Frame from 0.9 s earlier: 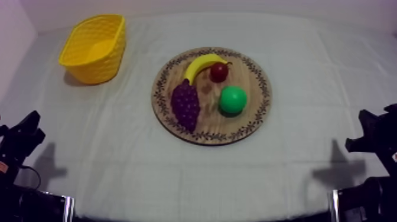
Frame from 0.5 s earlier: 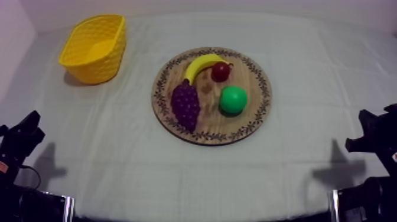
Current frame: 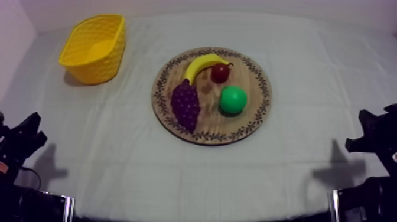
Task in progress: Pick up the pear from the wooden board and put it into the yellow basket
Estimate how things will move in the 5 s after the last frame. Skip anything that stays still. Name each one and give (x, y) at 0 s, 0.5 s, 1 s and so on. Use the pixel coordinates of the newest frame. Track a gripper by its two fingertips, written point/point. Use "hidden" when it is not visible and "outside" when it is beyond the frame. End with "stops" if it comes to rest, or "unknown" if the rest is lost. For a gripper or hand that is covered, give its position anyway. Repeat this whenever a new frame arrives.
green toy pear: (233, 100) (233, 100) (233, 100) (233, 100) (233, 100) (233, 100) (233, 100) (233, 100) (233, 100) (231, 100) (223, 93)
robot's left gripper: (38, 117)/(38, 117) (25, 100)/(25, 100) (30, 27)/(30, 27) (131, 15)/(131, 15) (190, 88)/(190, 88) (177, 91)/(216, 101) (178, 88)/(228, 99) (197, 88)/(243, 100) (207, 96)/(244, 107) (213, 97)/(242, 105) (212, 93)/(238, 101)

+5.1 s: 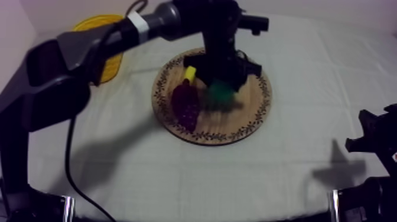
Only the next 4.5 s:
green toy pear: (221, 91) (150, 29) (86, 27) (83, 40) (88, 44) (92, 53) (96, 53) (100, 52) stops
robot's left gripper: (207, 86)/(234, 94) (139, 36)/(166, 37) (78, 33)/(102, 30) (76, 46)/(97, 42) (81, 51)/(102, 47) (78, 49)/(101, 44) (89, 41)/(90, 41) (52, 71)/(52, 71) (40, 117)/(40, 117) (44, 121)/(44, 121)

